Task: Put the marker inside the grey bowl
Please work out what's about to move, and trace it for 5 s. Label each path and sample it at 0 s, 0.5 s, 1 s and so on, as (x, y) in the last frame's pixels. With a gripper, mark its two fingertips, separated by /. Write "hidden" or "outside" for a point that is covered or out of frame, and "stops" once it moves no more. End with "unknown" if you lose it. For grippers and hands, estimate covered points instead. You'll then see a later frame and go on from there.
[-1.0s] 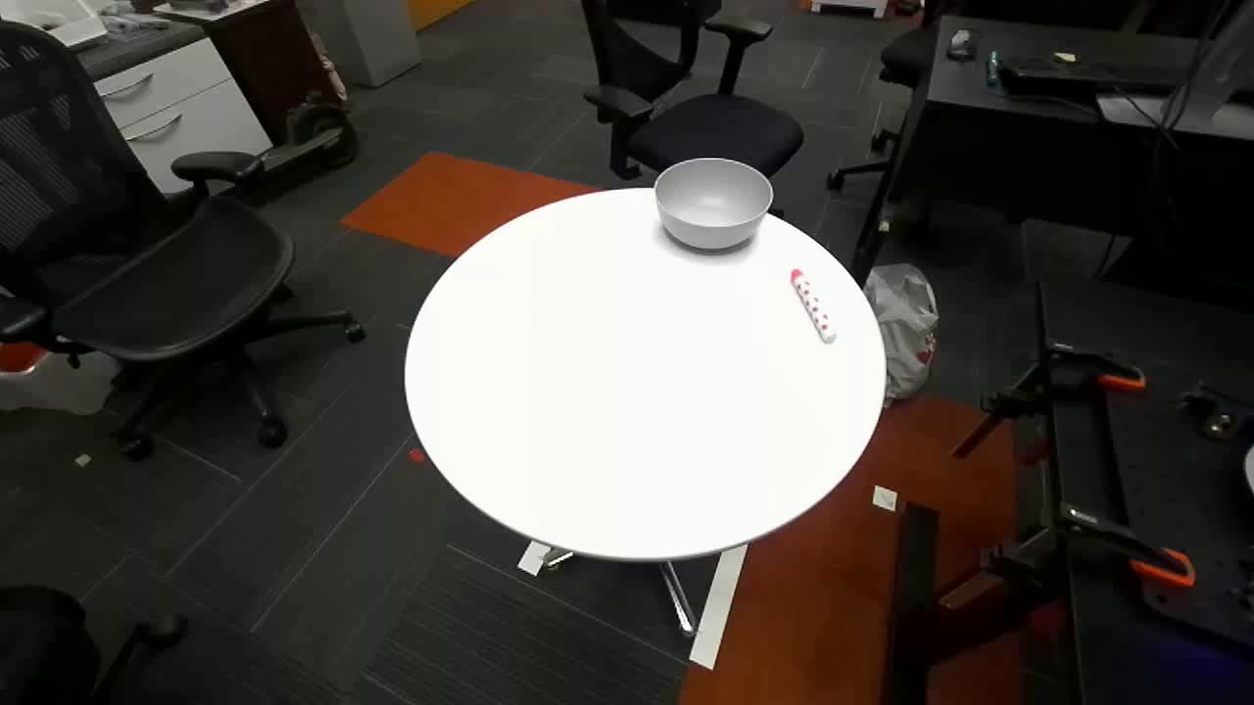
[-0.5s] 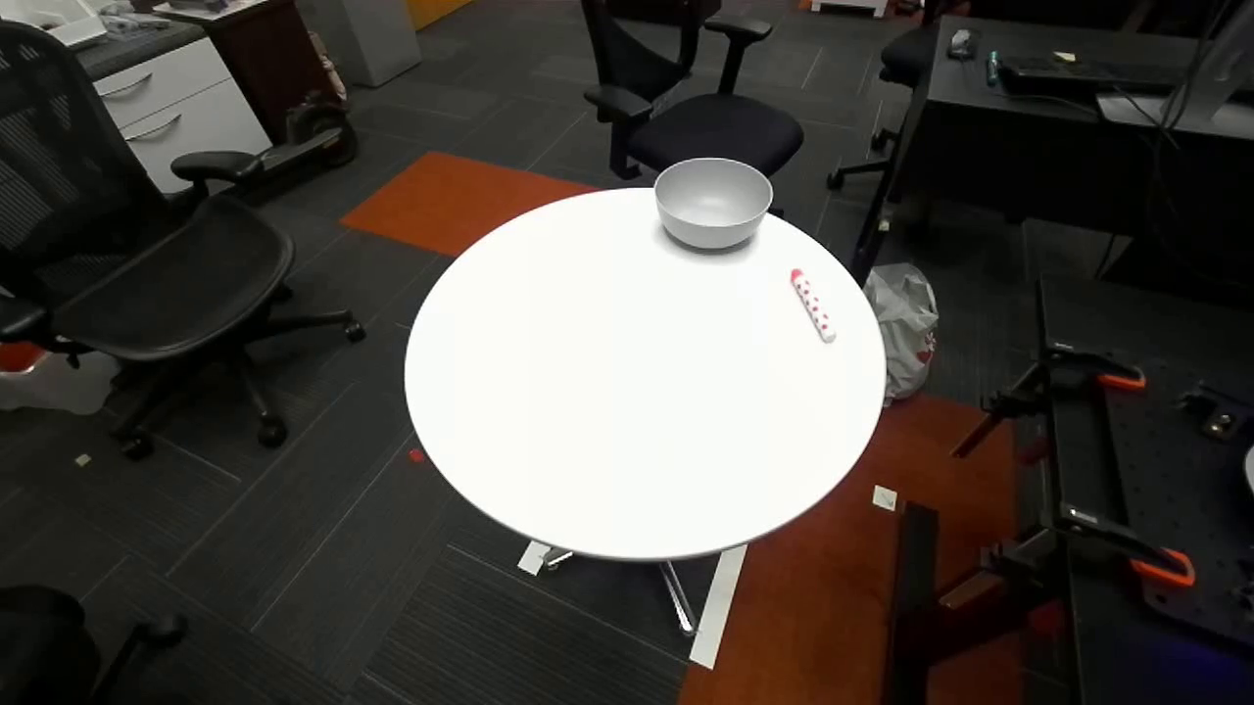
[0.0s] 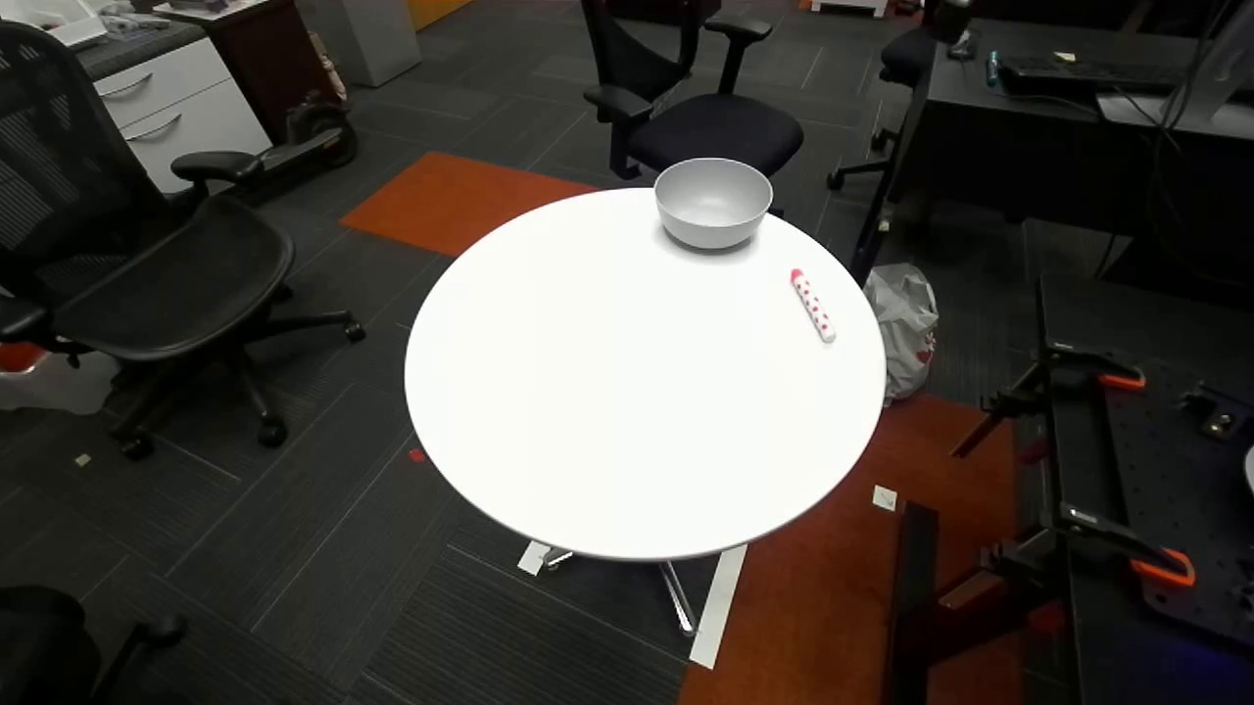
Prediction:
pink and white patterned marker: (813, 305) (813, 305) (813, 305) (813, 305) (813, 305) (813, 305) (808, 306) (787, 293) (752, 213) (724, 156) (719, 191)
gripper: (980, 11)/(941, 36) (908, 145)/(849, 168) (871, 220)/(810, 236) (854, 257)/(793, 273) (846, 277)/(785, 292) (836, 289)/(786, 301) (811, 295)/(796, 298) (782, 291)/(770, 295) (737, 203)/(724, 208) (719, 128)/(707, 131) (709, 143)/(697, 146)

